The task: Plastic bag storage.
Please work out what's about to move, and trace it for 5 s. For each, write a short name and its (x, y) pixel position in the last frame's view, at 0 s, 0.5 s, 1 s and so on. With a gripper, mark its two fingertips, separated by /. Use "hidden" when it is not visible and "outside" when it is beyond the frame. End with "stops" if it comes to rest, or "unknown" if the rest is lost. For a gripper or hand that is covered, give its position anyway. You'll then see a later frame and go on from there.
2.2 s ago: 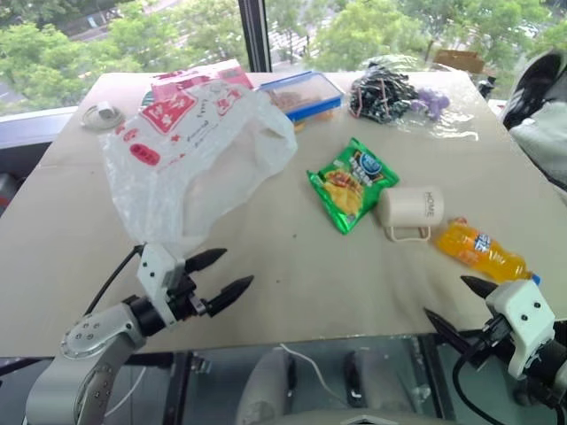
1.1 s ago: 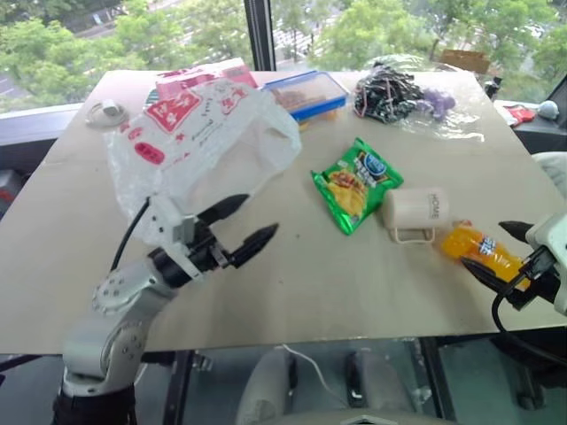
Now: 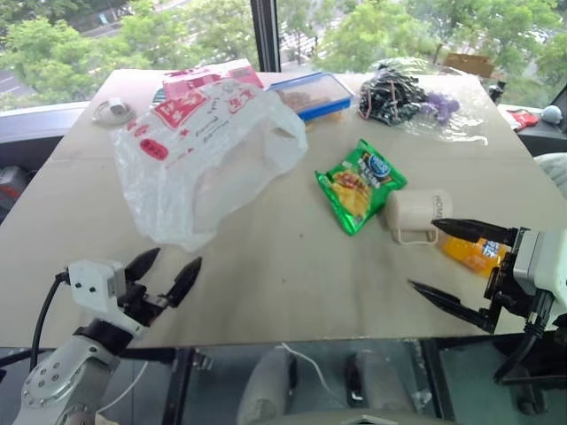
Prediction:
white plastic bag with red print: (197, 158) (202, 153) (207, 149) (207, 149) (208, 151) (211, 155) (211, 166) (201, 178) (184, 180) (182, 180) (187, 178)
orange soda bottle: (485, 254) (485, 254) (485, 254) (485, 255) (481, 259) (427, 239) (318, 202) (256, 192) (225, 182) (248, 182) (254, 178)
red lollipop: hidden hidden hidden (470, 228) (481, 213) (488, 202) (487, 196) (484, 193) stops
left gripper: (160, 247)/(201, 257) (182, 229)/(215, 233) (198, 213)/(212, 210) (196, 200)/(199, 199) (203, 202)/(207, 202) (212, 210)/(216, 210) (227, 232)/(231, 233) (238, 253)/(242, 254) (237, 250)/(240, 252) (234, 226)/(238, 227) (235, 213)/(239, 215)
right gripper: (408, 280)/(431, 222) (407, 272)/(433, 215) (417, 273)/(445, 222) (452, 283)/(483, 245) (468, 281)/(493, 252) (424, 259)/(444, 234) (315, 222)/(330, 196) (250, 205)/(261, 181) (211, 191)/(220, 164) (244, 195)/(261, 152) (342, 203)/(369, 168)

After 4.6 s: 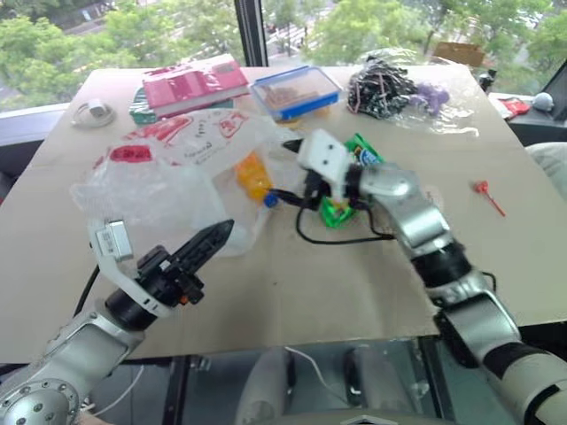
white plastic bag with red print: (186, 181) (188, 177) (184, 177) (183, 178) (182, 179) (177, 177) (173, 177) (173, 179) (184, 182) (190, 182) (189, 182)
orange soda bottle: (254, 178) (254, 178) (254, 178) (250, 177) (245, 176) (243, 177) (236, 184) (237, 180) stops
beige HOME mug: (415, 212) (415, 212) (406, 209) (353, 202) (299, 195) (235, 200) (202, 180) (202, 177) (199, 183) (200, 187) (200, 189)
left gripper: (230, 220)/(234, 220) (237, 212)/(240, 213) (240, 210)/(244, 212) (234, 215)/(238, 216) (228, 220)/(232, 221) (229, 234)/(233, 235) (237, 246)/(240, 248) (241, 242)/(245, 243) (232, 237)/(236, 238) (230, 227)/(233, 229) (229, 217)/(232, 218)
right gripper: (269, 191)/(282, 144) (360, 206)/(391, 174) (412, 236)/(445, 228) (367, 222)/(388, 213) (323, 207)/(332, 198) (258, 208)/(264, 199) (225, 188)/(230, 177) (221, 185)/(237, 166) (213, 201)/(231, 169) (315, 187)/(341, 161) (333, 205)/(361, 179)

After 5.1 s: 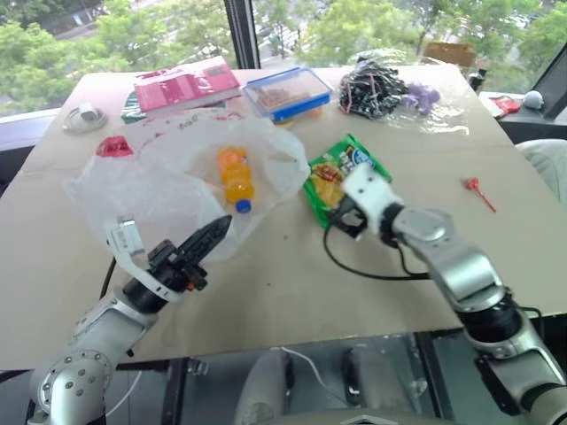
white plastic bag with red print: (188, 182) (193, 175) (194, 173) (196, 171) (195, 171) (196, 175) (197, 179) (198, 179) stops
green snack packet: (349, 180) (349, 180) (358, 168) (367, 156) (354, 161) (288, 173) (219, 182) (210, 188) (217, 192) (212, 194) (214, 197)
left gripper: (229, 215)/(232, 216) (240, 205)/(244, 206) (245, 199)/(249, 200) (250, 192)/(254, 193) (251, 192)/(255, 193) (251, 205)/(255, 205) (251, 218)/(255, 219) (257, 206)/(261, 207) (265, 192)/(268, 193) (264, 201)/(267, 202) (256, 207)/(260, 209)
right gripper: (322, 214)/(349, 187) (303, 205)/(317, 191) (333, 189)/(344, 180) (364, 173)/(370, 169) (368, 172)/(372, 169) (306, 181)/(310, 177) (241, 187)/(244, 183) (262, 175)/(279, 163) (331, 150)/(363, 127) (441, 189)/(472, 179) (478, 198)/(485, 195)

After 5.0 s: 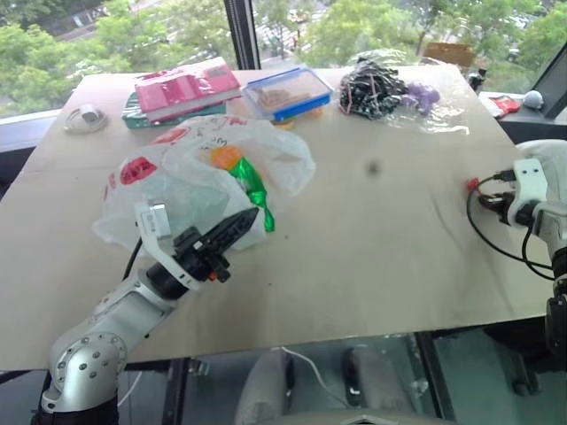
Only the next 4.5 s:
white plastic bag with red print: (202, 182) (198, 182) (192, 190) (186, 197) (187, 186) (189, 184) (190, 184) (226, 164) (291, 92) (339, 86)
orange soda bottle: (237, 169) (237, 169) (235, 173) (236, 175) (236, 175) (237, 174) (238, 174) (252, 178) (343, 149) (374, 135)
beige HOME mug: hidden hidden hidden (195, 190) hidden hidden hidden hidden (315, 124) (336, 123)
green snack packet: (214, 197) (210, 198) (194, 213) (182, 225) (180, 204) (181, 201) (183, 202) (209, 180) (259, 99) (299, 90)
red lollipop: (480, 194) (420, 183) (294, 181) (191, 186) hidden hidden hidden hidden hidden hidden
left gripper: (256, 207)/(260, 209) (252, 212)/(255, 212) (237, 234)/(240, 235) (224, 251)/(228, 251) (237, 217)/(240, 218) (242, 210)/(245, 210) (245, 208)/(248, 209) (210, 139)/(214, 141) (157, 24)/(162, 25) (239, 36)/(243, 38)
right gripper: (478, 198)/(485, 195) (419, 191)/(423, 188) (297, 182)/(303, 173) (197, 172)/(214, 152) (261, 175)/(281, 148) (279, 171)/(300, 147) (286, 166)/(307, 147) (294, 137)/(302, 131) (389, 26)/(393, 25) (433, 4)/(437, 1)

